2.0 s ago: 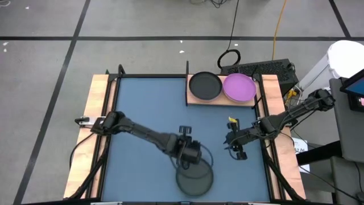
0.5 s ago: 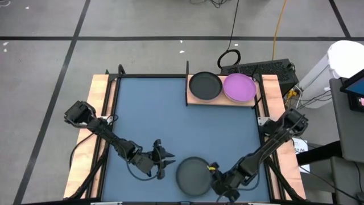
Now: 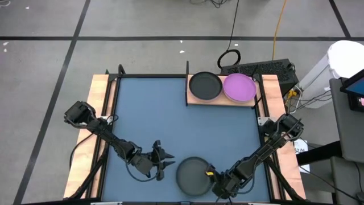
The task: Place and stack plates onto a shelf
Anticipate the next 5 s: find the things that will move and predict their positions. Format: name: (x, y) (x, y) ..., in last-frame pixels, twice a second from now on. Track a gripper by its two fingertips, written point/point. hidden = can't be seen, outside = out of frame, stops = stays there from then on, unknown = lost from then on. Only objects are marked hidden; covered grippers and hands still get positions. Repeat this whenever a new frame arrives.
gray-green plate: (195, 177) (196, 172) (197, 166) (201, 154) (206, 135) (215, 115) (224, 98) (232, 84) (236, 84) (240, 84) (241, 84)
robot's right gripper: (214, 186)/(210, 182) (212, 184)/(212, 184) (210, 180)/(210, 180) (212, 171)/(212, 171) (213, 154)/(213, 153) (218, 132)/(218, 132) (223, 111)/(223, 111) (230, 99)/(230, 99) (232, 96)/(232, 96) stops

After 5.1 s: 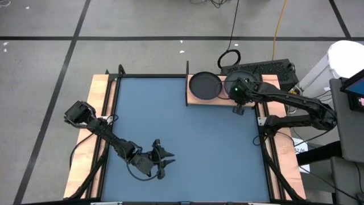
robot's left gripper: (174, 156)/(175, 161) (174, 156)/(175, 161) (174, 156)/(175, 161) (174, 156)/(175, 161) (174, 154)/(175, 159) (176, 152)/(177, 156) (178, 153)/(179, 157) (180, 144)/(180, 144) (176, 137)/(176, 137) (165, 136)/(165, 136) (157, 136)/(157, 136)
robot's right gripper: (235, 97)/(235, 97) (234, 99)/(234, 98) (232, 97)/(232, 97) (234, 96)/(234, 95) (232, 99)/(234, 95) (224, 111)/(225, 108) (216, 123)/(216, 122) (218, 129)/(218, 129) (221, 131)/(221, 131) (222, 135)/(222, 135) (223, 140)/(223, 140)

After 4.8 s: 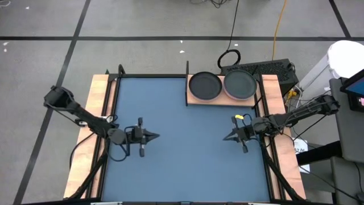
robot's left gripper: (160, 136)/(160, 136) (156, 136)/(156, 136) (155, 136)/(155, 136) (150, 132)/(150, 132) (150, 132)/(150, 132) (150, 129)/(150, 129) (151, 127)/(151, 127) stops
robot's right gripper: (223, 139)/(223, 139) (224, 141)/(224, 141) (225, 141)/(225, 141) (225, 141)/(225, 141) (225, 141)/(225, 141) (225, 141)/(225, 141) (225, 141)/(225, 141) (225, 141)/(225, 141) (226, 140)/(226, 140) (228, 136)/(228, 136) (231, 134)/(231, 134)

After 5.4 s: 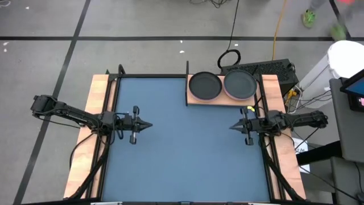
robot's left gripper: (152, 125)/(152, 126) (152, 125)/(152, 125) (152, 125)/(152, 125) (152, 122)/(152, 122) (149, 123)/(149, 123) (147, 123)/(147, 123) (146, 124)/(146, 124) (144, 123)/(144, 123) stops
robot's right gripper: (229, 129)/(229, 129) (228, 124)/(228, 124) (228, 122)/(228, 122) stops

